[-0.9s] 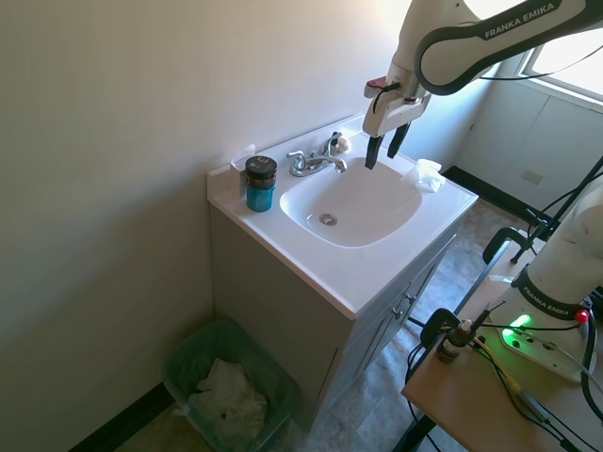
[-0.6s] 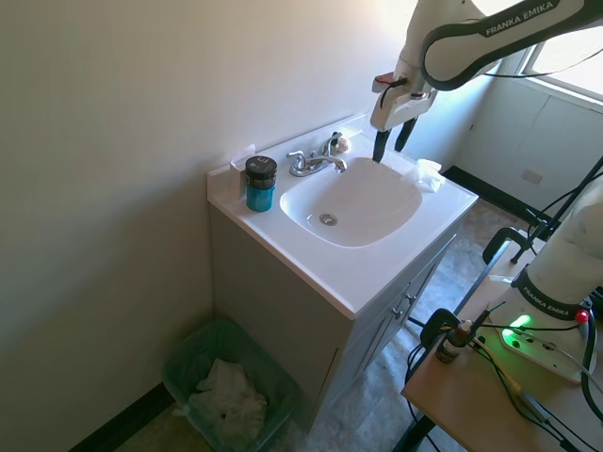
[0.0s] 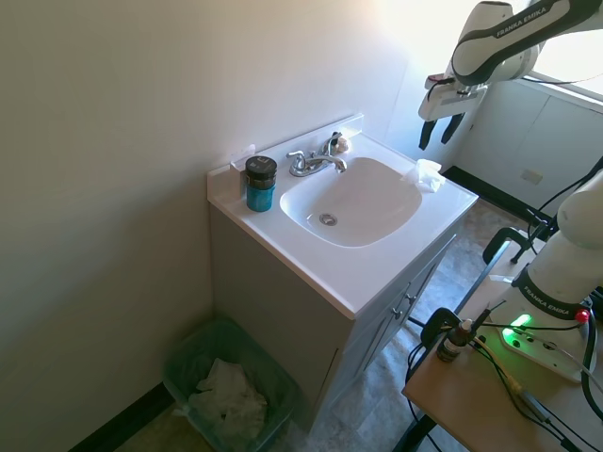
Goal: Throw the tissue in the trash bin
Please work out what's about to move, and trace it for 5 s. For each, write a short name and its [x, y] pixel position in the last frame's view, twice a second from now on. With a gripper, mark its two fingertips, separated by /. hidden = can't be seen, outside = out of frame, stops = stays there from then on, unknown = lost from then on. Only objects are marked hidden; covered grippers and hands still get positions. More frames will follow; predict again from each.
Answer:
crumpled white tissue: [425, 176] [425, 176] [425, 176] [425, 174] [425, 171] [421, 162] [400, 131] [353, 147] [303, 213] [255, 275] [233, 289]
black two-finger gripper: [422, 149]/[444, 143] [412, 167]/[433, 162] [408, 177]/[430, 170] [407, 179]/[424, 173] [412, 177]/[418, 175] [412, 161]/[416, 160] [390, 133]/[394, 131] [342, 148]/[346, 146] [291, 215]/[295, 212] [243, 278]/[247, 275] [218, 292]/[223, 289]

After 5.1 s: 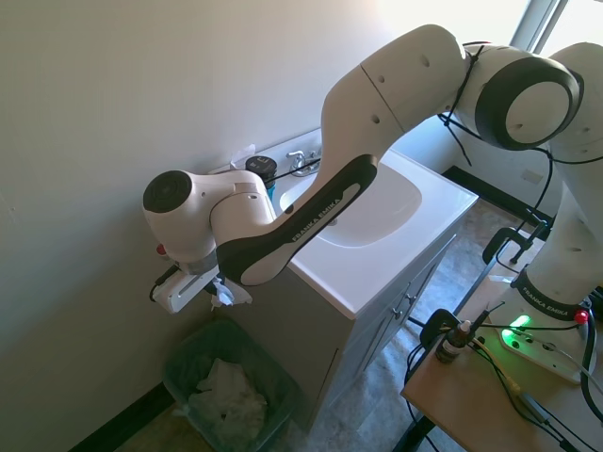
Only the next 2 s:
crumpled white tissue: [230, 291] [228, 289] [235, 365] [236, 378] [235, 380]
black two-finger gripper: [215, 294]/[220, 290] [213, 292]/[225, 282] [210, 299]/[235, 277] [240, 256]/[269, 232] [275, 206]/[306, 180]

